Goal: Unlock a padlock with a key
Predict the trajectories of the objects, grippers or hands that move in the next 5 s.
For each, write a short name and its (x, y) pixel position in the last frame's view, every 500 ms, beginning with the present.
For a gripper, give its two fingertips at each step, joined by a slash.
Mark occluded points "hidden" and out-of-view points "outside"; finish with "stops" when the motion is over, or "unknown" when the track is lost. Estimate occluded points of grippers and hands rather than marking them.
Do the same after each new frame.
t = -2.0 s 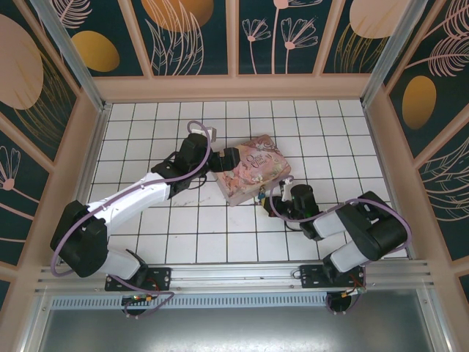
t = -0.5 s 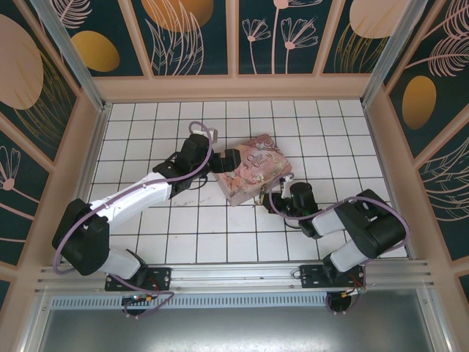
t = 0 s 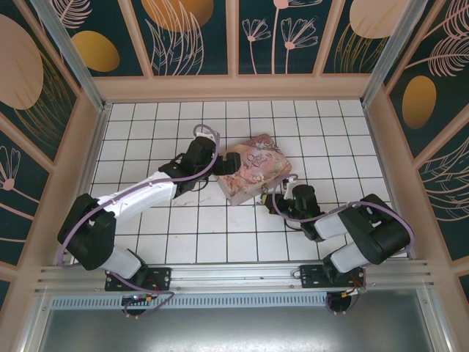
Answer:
pink illustrated book-shaped box: (252, 169) (254, 170) (256, 171) (257, 172) (258, 172) (261, 170) (263, 169) (264, 167) stops
small blue padlock: (265, 194) (268, 194) (270, 194) (273, 194) (273, 194) (277, 192) (280, 190) (282, 187) (283, 183) (284, 182) (281, 188)
small silver keys on a ring: (260, 202) (262, 202) (264, 202) (267, 204) (267, 204) (271, 201) (273, 198) (275, 194) (277, 191) (277, 190) (275, 196)
robot's left gripper: (212, 157)/(236, 156) (212, 162)/(238, 165) (211, 166)/(236, 170) (210, 167)/(235, 171) (210, 167)/(236, 171) (212, 166)/(238, 171) (216, 166)/(241, 170) (218, 165)/(243, 169) stops
robot's right gripper: (265, 195)/(265, 195) (268, 196)/(268, 196) (270, 196)/(270, 196) (272, 196)/(272, 196) (273, 196)/(273, 196) (275, 194)/(276, 194) (279, 192)/(279, 192) (282, 187)/(282, 187) (283, 183)/(283, 183) (285, 180)/(285, 180) (288, 176)/(288, 177)

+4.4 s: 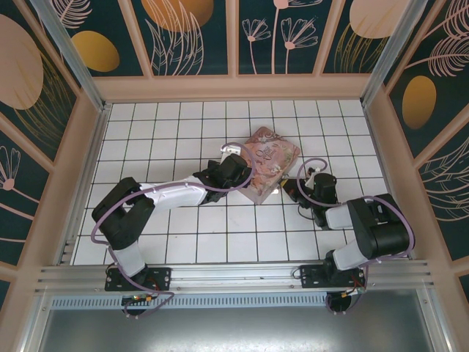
small blue padlock: (284, 181) (282, 187) (279, 193) (276, 199) (232, 214) (201, 212) stops
small silver keys on a ring: (277, 189) (275, 195) (274, 200) (272, 205) (230, 222) (196, 219) stops
robot's left gripper: (219, 164)/(244, 168) (219, 164)/(245, 168) (220, 163)/(245, 168) (214, 155)/(240, 160) (201, 141)/(227, 142) (187, 137)/(215, 136) (188, 142)/(215, 141) (179, 137)/(207, 134) (145, 135)/(176, 130) (113, 176)/(139, 166) (119, 167)/(145, 158)
robot's right gripper: (284, 181)/(285, 181) (288, 176)/(288, 176) (293, 175)/(294, 175) (276, 199)/(276, 199) (232, 214)/(233, 214) (200, 211)/(200, 211) (198, 210)/(206, 211) (201, 188)/(219, 187) (304, 119)/(327, 130) (326, 145)/(352, 155) (332, 161)/(358, 168)

